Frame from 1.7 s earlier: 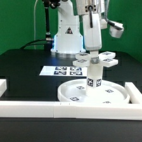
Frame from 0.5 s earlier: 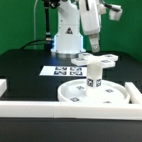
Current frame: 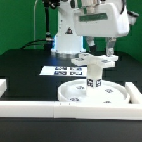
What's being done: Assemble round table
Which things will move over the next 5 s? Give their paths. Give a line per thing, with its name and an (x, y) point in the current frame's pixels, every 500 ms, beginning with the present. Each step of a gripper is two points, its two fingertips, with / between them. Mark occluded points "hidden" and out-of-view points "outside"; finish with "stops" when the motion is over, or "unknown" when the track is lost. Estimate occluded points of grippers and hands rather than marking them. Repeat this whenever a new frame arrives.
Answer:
gripper: (95, 52)/(108, 54) (90, 53)/(112, 53) (90, 52)/(115, 50) (88, 54)/(110, 50) (91, 54)/(106, 50) (93, 57)/(101, 52) (94, 60)/(98, 54) (94, 63)/(98, 57) (93, 63)/(96, 58) (92, 63)/(97, 58) (88, 62)/(101, 59)

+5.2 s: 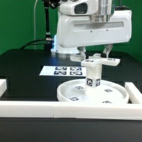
gripper: (87, 62)/(102, 60) (87, 61)/(104, 61) (88, 60)/(104, 62) (91, 60)/(101, 62) (94, 60)/(98, 62) (96, 60)/(94, 63) (100, 61)/(90, 62) (102, 57)/(89, 61) (101, 53)/(90, 56) (98, 54)/(103, 55) (94, 55)/(108, 54)

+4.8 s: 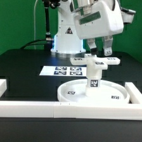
white cylindrical table leg: (94, 81) (94, 81) (94, 81) (94, 81) (94, 81) (94, 81) (94, 81) (93, 81) (92, 81) (91, 81) (94, 82)
gripper: (96, 54)/(107, 55) (92, 54)/(113, 53) (90, 54)/(116, 53) (91, 56)/(113, 53) (91, 57)/(106, 54) (91, 60)/(103, 56) (89, 62)/(101, 57) (91, 61)/(99, 58) (89, 61)/(100, 58) (84, 60)/(99, 59) (87, 59)/(103, 60)

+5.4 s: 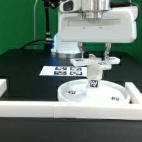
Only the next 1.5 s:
gripper: (88, 59)/(103, 60) (90, 59)/(100, 60) (92, 59)/(96, 60) (93, 59)/(95, 60)

